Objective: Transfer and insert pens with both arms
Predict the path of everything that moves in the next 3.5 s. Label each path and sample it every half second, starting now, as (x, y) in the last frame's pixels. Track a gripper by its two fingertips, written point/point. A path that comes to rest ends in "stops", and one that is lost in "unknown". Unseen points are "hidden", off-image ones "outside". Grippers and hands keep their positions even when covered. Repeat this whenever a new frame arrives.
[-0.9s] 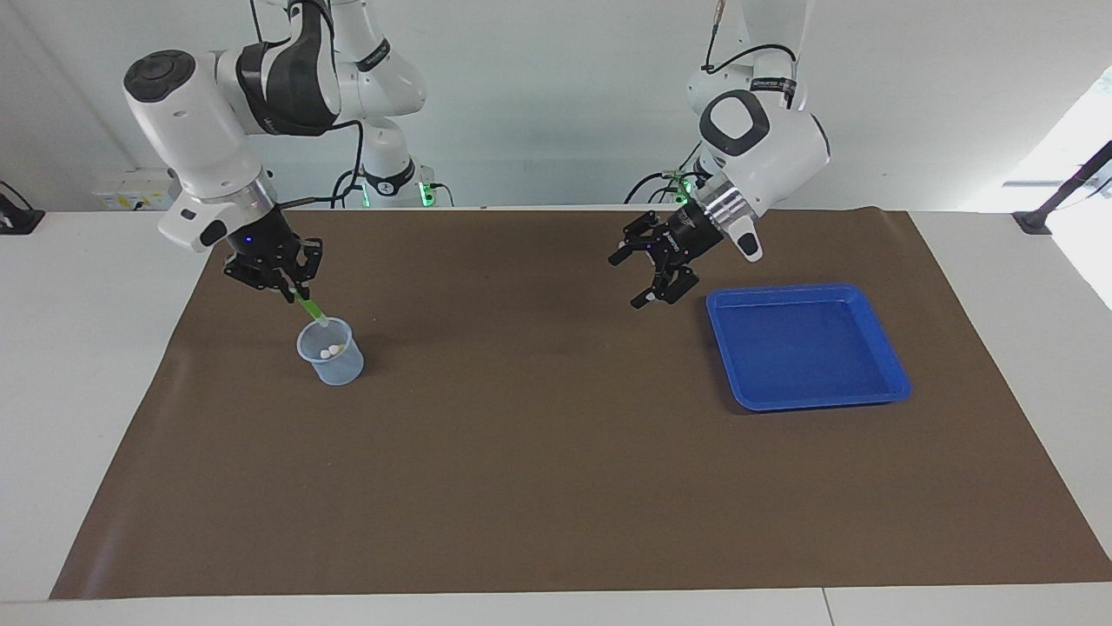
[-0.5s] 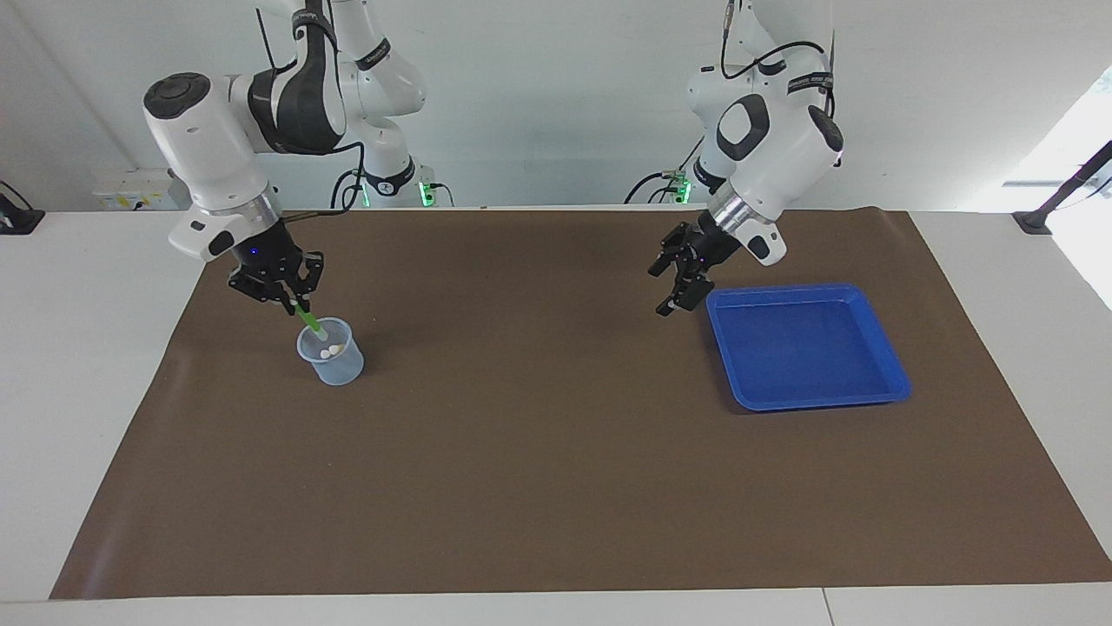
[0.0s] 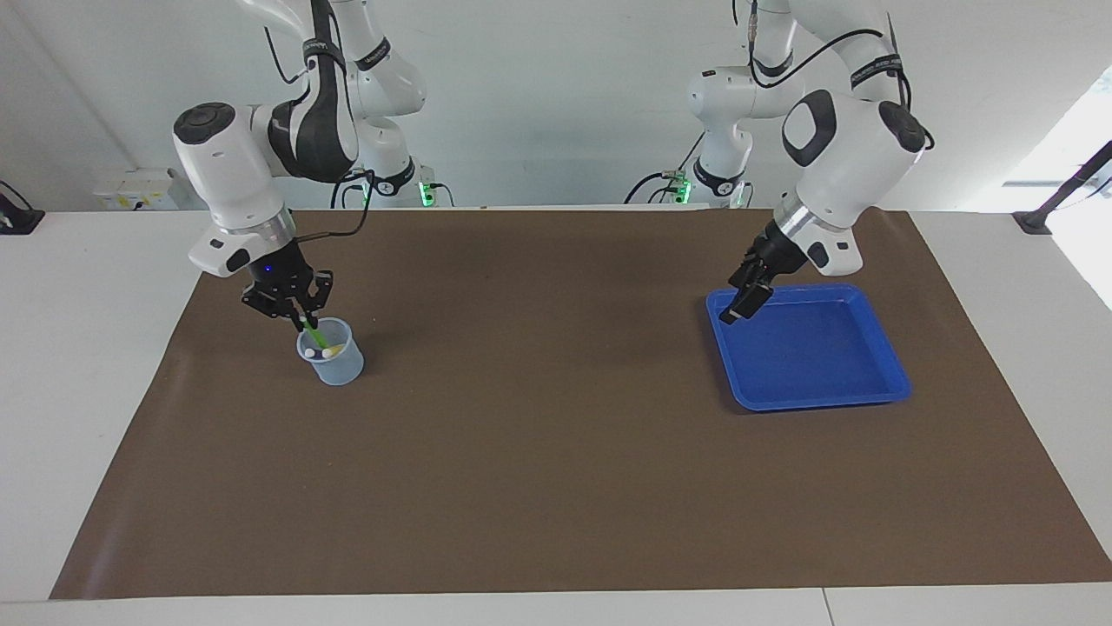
robot's left gripper: (726, 320)/(734, 287) (785, 293)/(825, 270) (814, 236)/(869, 229) (807, 240)/(861, 235) stops
robot's right gripper: (303, 329)/(314, 327) (302, 338)/(321, 334) (270, 336)/(327, 326) (239, 292)/(301, 285) (218, 246)/(282, 246) (231, 242)/(294, 246) (248, 245)/(310, 250) (246, 245)/(307, 250)

